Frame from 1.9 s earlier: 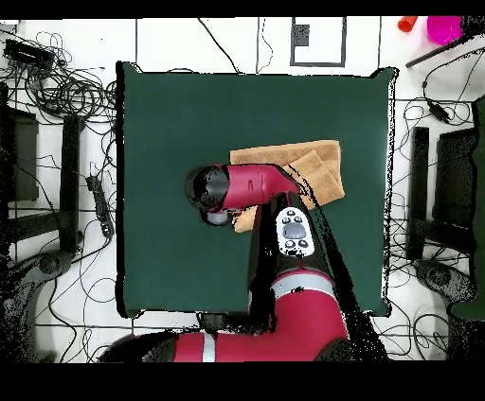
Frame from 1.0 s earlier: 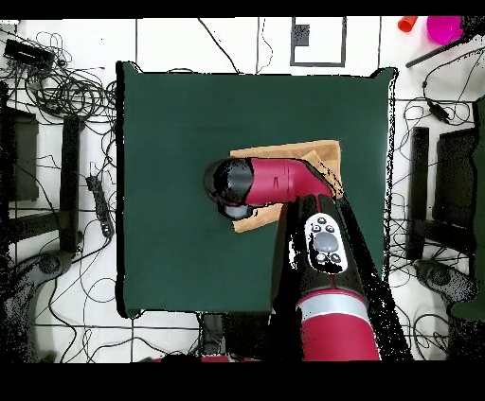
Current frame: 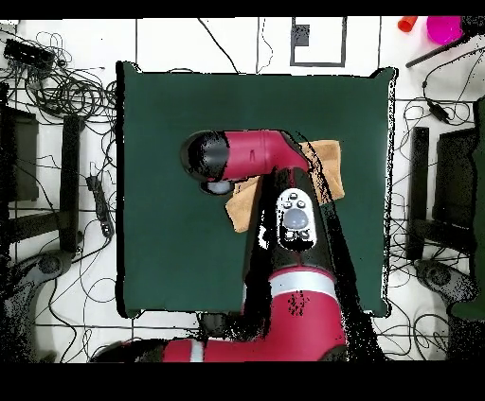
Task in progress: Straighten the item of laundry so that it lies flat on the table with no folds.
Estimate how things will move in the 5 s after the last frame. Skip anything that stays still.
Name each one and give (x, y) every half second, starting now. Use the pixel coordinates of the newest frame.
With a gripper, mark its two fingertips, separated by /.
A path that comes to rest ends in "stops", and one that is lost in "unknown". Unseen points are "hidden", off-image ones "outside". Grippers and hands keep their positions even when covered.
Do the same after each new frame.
gripper: (226, 178)/(241, 178) (213, 185)/(228, 184) (234, 195)/(250, 196) (239, 198)/(253, 198) (228, 203)/(242, 202) (221, 206)/(235, 206) (220, 205)/(235, 205) (213, 203)/(227, 202) (205, 211)/(220, 209) (217, 213)/(231, 212) (222, 212)/(236, 212)

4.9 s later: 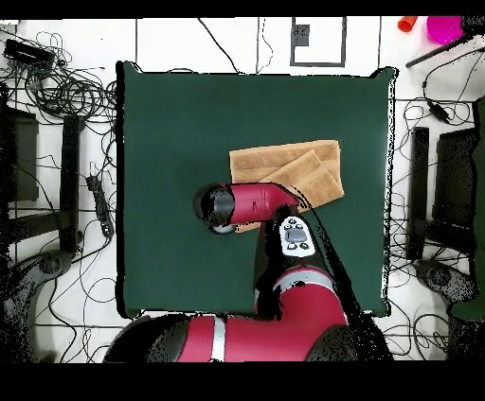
tan towel: (282, 180) (282, 180) (282, 180) (282, 180) (282, 180) (282, 180) (282, 180) (285, 180) (292, 186) (292, 193) (288, 199)
gripper: (222, 212)/(236, 212) (222, 212)/(236, 212) (222, 212)/(236, 211) (222, 212)/(236, 211) (231, 211)/(234, 211) (233, 211)/(233, 211) (234, 212)/(235, 212) (253, 217)/(254, 217) (291, 230)/(292, 230) (298, 249)/(299, 249) (277, 255)/(278, 255)

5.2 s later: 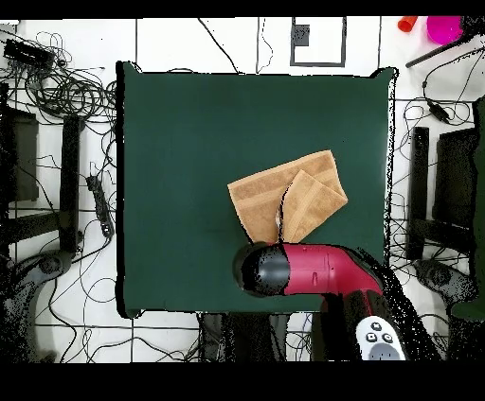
gripper: (271, 257)/(272, 257) (276, 264)/(277, 264) (281, 266)/(289, 268) (279, 268)/(295, 271) (278, 271)/(294, 273) (268, 252)/(283, 253) (256, 227)/(270, 226) (257, 227)/(271, 227) (258, 227)/(272, 227) (267, 226)/(267, 226) (267, 226)/(267, 226)

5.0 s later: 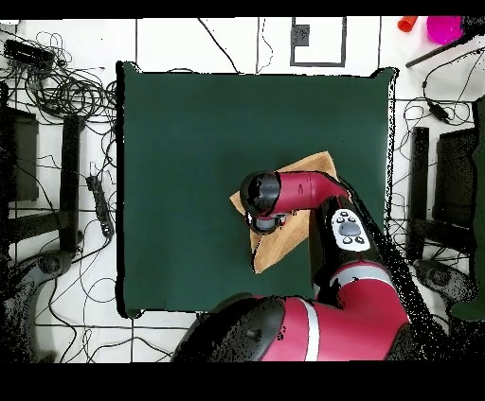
tan towel: (287, 208) (287, 208) (287, 208) (288, 208) (291, 205) (296, 200) (298, 198) (296, 197) (293, 186) (291, 182) (291, 181)
gripper: (267, 226)/(267, 226) (267, 226)/(268, 226) (267, 226)/(268, 226) (268, 226)/(268, 226) (272, 225)/(273, 225) (283, 220)/(283, 220) (285, 218)/(286, 218) (283, 217)/(283, 217) (272, 204)/(273, 204) (267, 193)/(268, 193) (267, 192)/(267, 192)

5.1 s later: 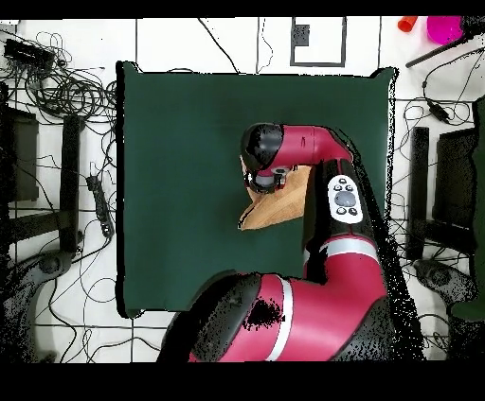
magenta bowl: (445, 29) (445, 29) (445, 29) (445, 29) (445, 29) (441, 36) (421, 33) hidden hidden hidden hidden
orange cup: (407, 23) (407, 23) (407, 23) (407, 23) (408, 23) (419, 19) hidden hidden hidden hidden hidden
gripper: (267, 191)/(267, 191) (267, 190)/(267, 190) (262, 188)/(277, 189) (270, 184)/(285, 186) (277, 184)/(293, 186) (277, 188)/(291, 190) (274, 190)/(289, 191) (275, 189)/(289, 190) (279, 187)/(293, 189) (291, 174)/(305, 176) (295, 153)/(310, 156)

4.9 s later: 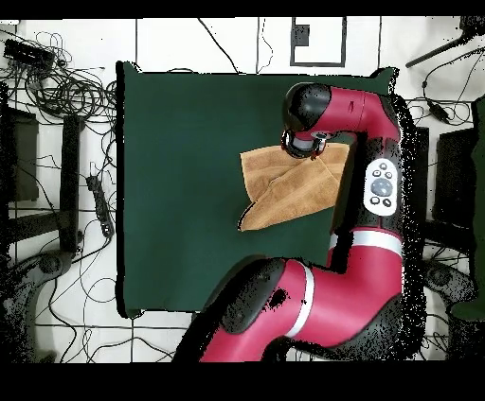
gripper: (295, 153)/(310, 156) (290, 149)/(304, 152) (289, 149)/(303, 152) (288, 148)/(303, 151) (290, 153)/(305, 156) (290, 165)/(305, 168) (300, 173)/(315, 176) (301, 172)/(316, 175) (298, 168)/(313, 171) (295, 171)/(310, 174) (294, 165)/(308, 168)

